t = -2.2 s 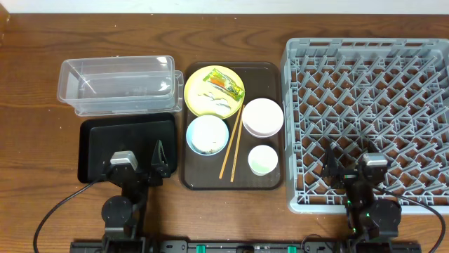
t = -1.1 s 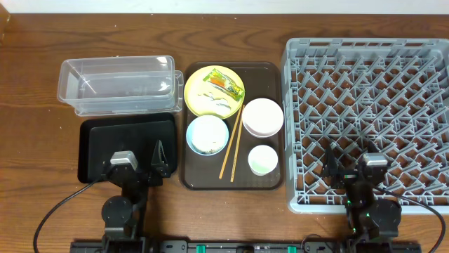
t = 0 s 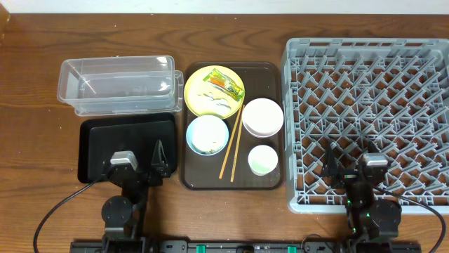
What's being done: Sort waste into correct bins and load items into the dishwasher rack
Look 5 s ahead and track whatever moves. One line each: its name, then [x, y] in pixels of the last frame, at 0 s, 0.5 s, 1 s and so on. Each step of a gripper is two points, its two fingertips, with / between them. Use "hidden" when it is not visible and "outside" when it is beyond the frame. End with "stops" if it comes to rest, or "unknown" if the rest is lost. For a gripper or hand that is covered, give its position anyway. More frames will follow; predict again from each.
robot's left gripper: [125, 146]/[159, 143] [125, 146]/[159, 143] [125, 146]/[159, 143] [127, 146]/[160, 142] [127, 144]/[162, 137] [130, 148]/[164, 139] [133, 134]/[163, 126] [163, 85]/[193, 82] [201, 93]/[227, 91] [206, 103]/[224, 101] [208, 95]/[210, 95]
robot's right gripper: [328, 144]/[367, 142] [328, 144]/[367, 142] [329, 143]/[368, 142] [339, 135]/[380, 138] [337, 125]/[377, 127] [335, 121]/[375, 122] stops

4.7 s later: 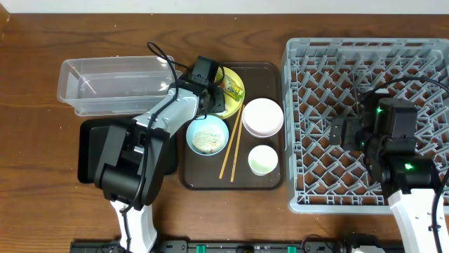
green snack wrapper: [224, 84] [224, 84] [224, 84] [224, 84] [210, 77] [193, 70] [175, 62] [152, 82] [139, 97] stops
robot's left gripper: [211, 104]/[219, 103] [188, 72]/[190, 71] [141, 68]/[156, 60] [199, 75]/[215, 68] [218, 94]/[231, 86] [228, 91]/[228, 90] [180, 63]/[180, 63] [135, 83]/[145, 72] [176, 91]/[192, 87] [222, 127]/[237, 129] [227, 138]/[229, 139]

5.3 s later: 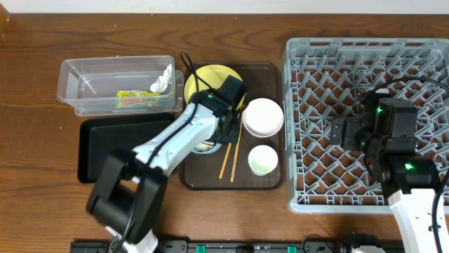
light blue bowl: [205, 134] [182, 134] [159, 135] [148, 133] [144, 127] [141, 126] [139, 126] [138, 126] [153, 125] [177, 132] [201, 144]
pile of rice: [205, 139] [179, 145] [152, 150] [141, 154] [141, 154] [142, 153] stops
robot's left gripper: [224, 136]/[225, 136] [187, 123]/[188, 122] [162, 129]/[162, 129] [143, 124]/[142, 123] [141, 121]/[141, 121] [141, 121]/[140, 121] [136, 121]/[136, 120] [135, 120]/[135, 119] [151, 122]/[151, 122] [209, 136]/[209, 136] [220, 150]/[228, 153]

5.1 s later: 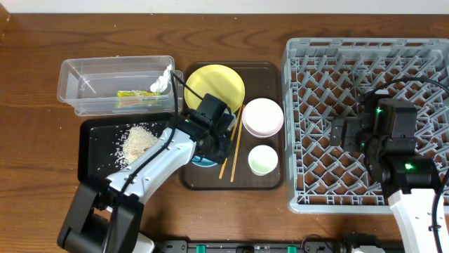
pale green-white cup: [262, 160] [262, 160] [258, 164] [236, 117] [245, 113] [253, 109] [255, 111] [256, 112] [259, 109] [303, 101] [371, 106]
robot's left gripper: [217, 149]/[229, 154] [233, 132]/[246, 139] [251, 160]/[252, 161] [225, 112]/[226, 112] [241, 110]/[241, 110] [248, 115]/[248, 115] [250, 118]/[250, 117] [251, 119]/[252, 119] [250, 120]/[253, 115] [216, 114]/[227, 110] [172, 119]/[188, 117]
robot's right gripper: [333, 122]/[373, 123] [333, 122]/[373, 123] [333, 123]/[373, 124] [334, 117]/[373, 118] [279, 140]/[298, 122] [255, 136]/[263, 105] [253, 133]/[258, 104] [253, 128]/[256, 105] [254, 125]/[258, 106] [290, 117]/[304, 108] [368, 113]/[390, 117]

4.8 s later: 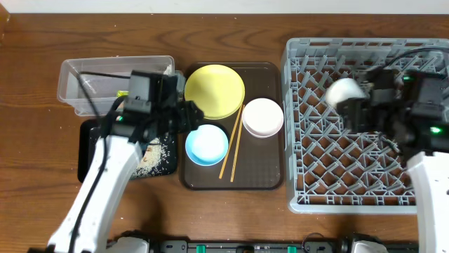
pale green-white cup: [345, 94] [383, 122] [380, 145] [369, 151] [368, 150] [368, 150] [368, 150] [368, 150] hidden [368, 150] [368, 150]
pale pink bowl: [262, 117] [262, 117] [262, 117] [262, 117] [262, 117] [262, 118] [261, 125] [253, 129] [267, 99] [326, 38] [326, 48]
robot's left gripper: [187, 116]/[202, 114] [166, 119]/[183, 116] [165, 120]/[182, 118] [163, 122]/[183, 120] [153, 131]/[173, 126] [149, 132]/[170, 126] stops
robot's right gripper: [342, 106]/[363, 105] [377, 137]/[399, 146] [372, 144]/[393, 152] [362, 141]/[390, 153] [318, 91]/[342, 87] [261, 99]/[277, 81] [253, 117]/[262, 104] [262, 115]/[262, 115] [282, 78]/[282, 78] [354, 30]/[354, 30] [346, 47]/[346, 47]

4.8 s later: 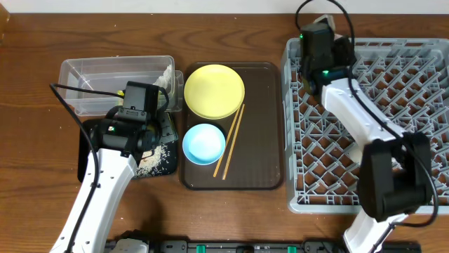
light blue bowl: [203, 144] [203, 144] [203, 144] [203, 144] [203, 144] [208, 144] [213, 144] hidden hidden hidden hidden
pale pink bowl: [330, 44] [319, 53] hidden hidden [304, 84] stops
robot's left gripper: [149, 132]/[170, 126] [149, 132]/[170, 126] [149, 132]/[170, 126] [147, 134]/[168, 128] [115, 143]/[135, 132] stops
robot's right gripper: [348, 46]/[348, 46] [339, 55]/[339, 55] [318, 79]/[339, 72] [275, 87]/[295, 79] [229, 127]/[245, 116] [221, 139]/[228, 135] [230, 136]/[231, 136] [239, 116]/[239, 116] [351, 42]/[351, 42] [416, 42]/[416, 42] [394, 52]/[394, 52]

